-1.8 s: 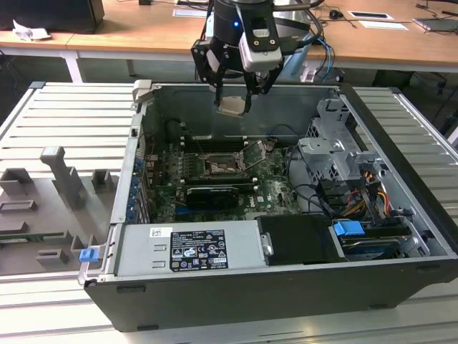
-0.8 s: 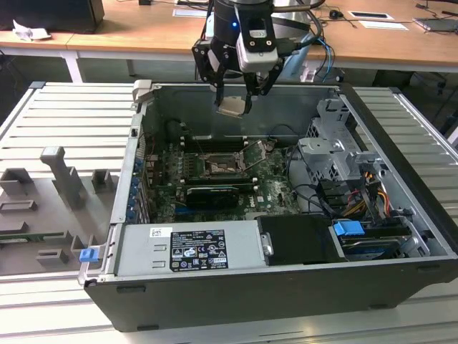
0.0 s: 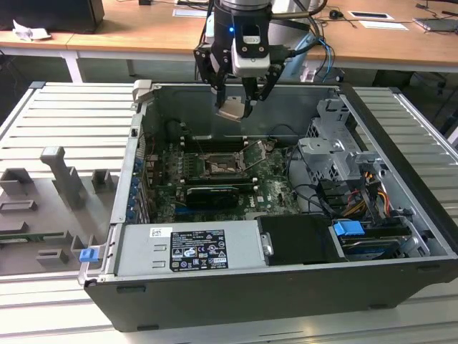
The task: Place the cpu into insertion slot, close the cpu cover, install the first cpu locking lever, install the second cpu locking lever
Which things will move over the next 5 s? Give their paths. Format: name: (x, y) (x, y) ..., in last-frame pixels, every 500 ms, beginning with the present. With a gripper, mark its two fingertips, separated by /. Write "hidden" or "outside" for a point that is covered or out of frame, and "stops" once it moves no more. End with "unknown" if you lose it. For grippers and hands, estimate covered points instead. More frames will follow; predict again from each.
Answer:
gripper: (245, 119)/(222, 111) (245, 121)/(222, 114) (245, 123)/(222, 115) (245, 124)/(223, 116) (245, 125)/(224, 116) (245, 126)/(224, 116) (245, 127)/(225, 117) stops

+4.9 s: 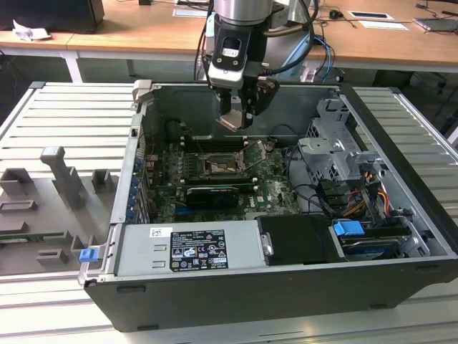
silver CPU chip: (233, 120) (233, 120) (233, 121) (233, 122) (233, 123) (233, 125) (233, 127) (233, 128) (233, 129) stops
gripper: (245, 130)/(226, 119) (245, 131)/(227, 119) (244, 132)/(227, 120) (244, 133)/(227, 120) (244, 134)/(228, 121) (244, 136)/(229, 122) (243, 139)/(229, 125) (243, 140)/(229, 126) (243, 141)/(229, 127) stops

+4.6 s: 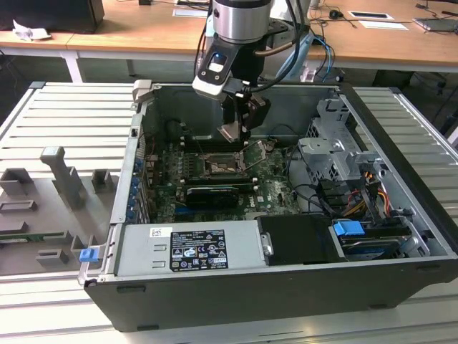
silver CPU chip: (233, 130) (233, 133) (233, 135) (233, 137) (233, 140) (232, 141) (232, 143) (232, 144) (231, 146) (231, 148) (232, 150)
gripper: (242, 143)/(229, 129) (242, 144)/(229, 130) (242, 147)/(229, 132) (241, 149)/(230, 135) (240, 151)/(230, 137) (239, 154)/(230, 138) (238, 155)/(230, 140) (238, 157)/(230, 142) (238, 159)/(229, 143) (237, 163)/(230, 147) (236, 165)/(231, 149)

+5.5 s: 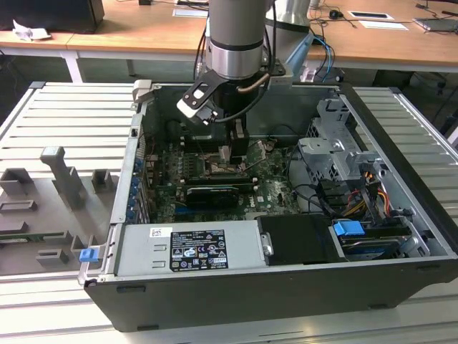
silver CPU chip: (232, 153) (232, 154) (232, 154) (231, 155) (231, 155) (230, 156) (229, 157) (227, 157) (225, 157) (223, 156) (221, 156)
gripper: (235, 167)/(232, 151) (235, 168)/(232, 152) (234, 168)/(232, 152) (234, 168)/(231, 152) (233, 169)/(230, 153) (232, 170)/(230, 154) (231, 169)/(229, 154) (230, 170)/(228, 155) (227, 169)/(225, 154) (223, 169)/(221, 154) (221, 169)/(220, 154)

